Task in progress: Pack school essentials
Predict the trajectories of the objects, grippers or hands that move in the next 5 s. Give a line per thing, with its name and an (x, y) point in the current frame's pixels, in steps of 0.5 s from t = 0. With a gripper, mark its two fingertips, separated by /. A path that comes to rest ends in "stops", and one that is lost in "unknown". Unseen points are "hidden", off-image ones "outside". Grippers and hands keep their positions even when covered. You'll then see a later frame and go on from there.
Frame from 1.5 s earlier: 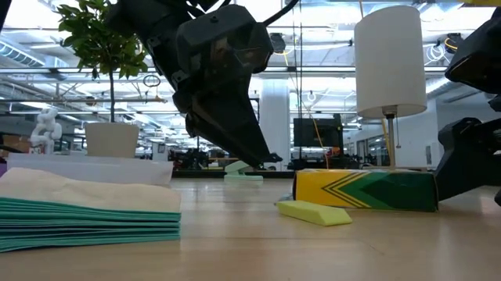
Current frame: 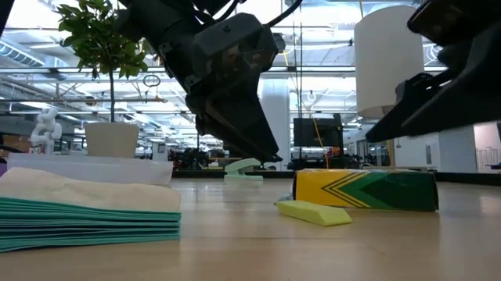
yellow and green crayon box: (365, 190) (365, 190) (365, 190) (363, 190) (363, 189) (365, 155) (374, 85) (358, 50) (345, 55) (359, 42) (364, 8)
robot's left gripper: (269, 158)/(275, 153) (268, 160)/(273, 154) (269, 158)/(275, 153) (269, 159)/(275, 153) (269, 159)/(274, 153) (281, 95)/(285, 82) outside outside outside/(322, 45) (317, 15)/(318, 60) outside
robot's right gripper: (400, 134)/(369, 139) (383, 170)/(364, 163) (397, 205)/(373, 188) (396, 207)/(374, 190) (397, 207)/(375, 191) (399, 166)/(372, 163) (425, 72)/(387, 105) (383, 25)/(369, 74) (373, 30)/(364, 80) (408, 8)/(372, 70) outside/(364, 2)

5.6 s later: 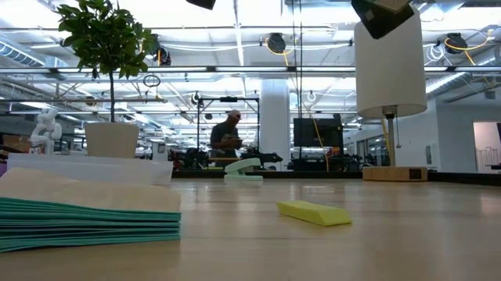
yellow and green crayon box: (365, 2) (365, 2) (367, 0) (346, 0) (307, 5) (247, 42) (189, 81) (139, 116) (120, 137) (126, 144) (129, 148)
robot's left gripper: outside outside outside outside outside (249, 35)/(249, 44) (183, 76)/(182, 84) (136, 108)/(133, 117) (116, 128)/(112, 138) (130, 136)/(126, 145) (136, 135)/(129, 150)

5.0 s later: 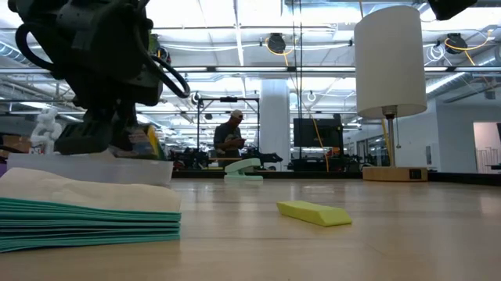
yellow and green crayon box: (129, 148) (128, 155) (124, 162) stops
robot's left gripper: (136, 135)/(129, 150) (132, 138)/(120, 160) (127, 143)/(113, 164) (127, 145)/(113, 164) (132, 106)/(128, 115) (154, 68)/(152, 63) (147, 57)/(133, 45) (109, 99)/(91, 98) (52, 143)/(15, 147) (43, 95)/outside (39, 124)/outside
robot's right gripper: outside outside outside outside outside outside outside/(381, 32) (347, 11)/(291, 24) outside (222, 31)/(195, 48) (239, 61)/(212, 78)

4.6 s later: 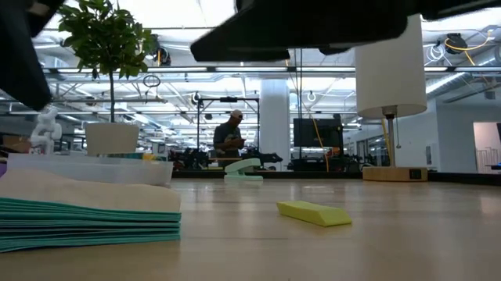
teal sticky note pad: (85, 212) (85, 212) (85, 214) (91, 204) (99, 190) (111, 188) (119, 195) (117, 197) (117, 206) (139, 212) (183, 198)
yellow eraser: (314, 213) (314, 213) (314, 213) (314, 213) (314, 213) (314, 213) (314, 213) (314, 213) (314, 213) (314, 213) (325, 209)
robot's left gripper: (47, 102)/outside (37, 130)/outside (59, 187)/outside (46, 205)/outside (20, 221)/outside (18, 219)/(17, 219) (25, 203)/(23, 204) (78, 105)/(31, 89) (165, 115)/(160, 107) (132, 219)/(131, 220) (190, 171)/(189, 172)
robot's right gripper: (229, 43)/(201, 58) (240, 64)/(214, 81) (242, 66)/(216, 84) (240, 68)/(215, 85) (240, 69)/(215, 85) (240, 69)/(215, 85) (260, 102)/(231, 82) (257, 139)/(232, 124) (254, 140)/(225, 117) (258, 198)/(221, 156) (279, 204)/(243, 165)

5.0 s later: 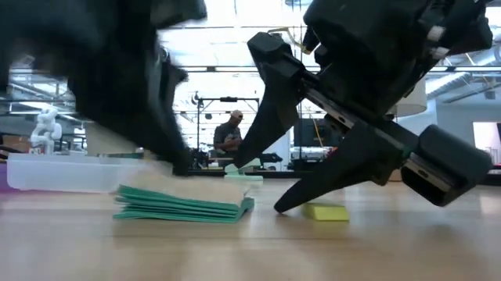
teal sticky note pad: (183, 198) (184, 199) (195, 200) (205, 200) (204, 200) (202, 199) (204, 198) (205, 195) (206, 192) (206, 188) (220, 172)
robot's left gripper: (190, 171)/(189, 172) (194, 146)/(194, 146) (182, 218)/(182, 219) (192, 216)/(192, 217) (191, 216)/(191, 218) (191, 216)/(191, 218) (191, 216)/(191, 217) (191, 216)/(191, 217) (193, 209)/(193, 210) (206, 152)/(206, 152) (221, 66)/(232, 58)
robot's right gripper: (279, 204)/(243, 165) (275, 201)/(241, 166) (276, 213)/(237, 176) (272, 213)/(238, 180) (264, 206)/(242, 184) (261, 199)/(244, 182) (256, 193)/(241, 177) (250, 186)/(235, 170) (245, 181)/(239, 174) (241, 176)/(240, 175) (248, 151)/(247, 150)

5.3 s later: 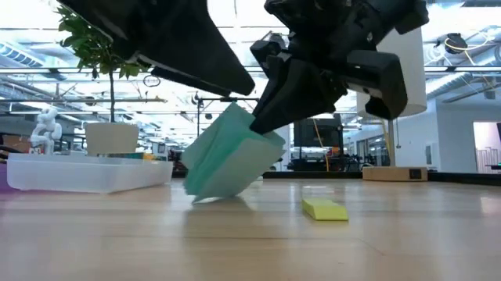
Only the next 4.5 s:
teal sticky note pad: (233, 152) (238, 155) (238, 154) (238, 154) (237, 154) (237, 154) (239, 153) (229, 107) (183, 80) (136, 83)
robot's left gripper: (232, 91)/(252, 90) (232, 111)/(244, 113) (235, 133)/(245, 138) (235, 113)/(250, 129) (247, 146)/(256, 157) (241, 147)/(244, 152) (240, 147)/(240, 148) (226, 94)/(226, 94) (184, 46)/(184, 46) (140, 75)/(140, 76)
robot's right gripper: (255, 131)/(255, 130) (262, 131)/(261, 131) (262, 131)/(261, 130) (263, 132)/(262, 131) (262, 131)/(261, 130) (262, 131)/(260, 130) (275, 126)/(260, 118) (358, 73)/(322, 74) (389, 85)/(359, 83) (380, 84)/(358, 80)

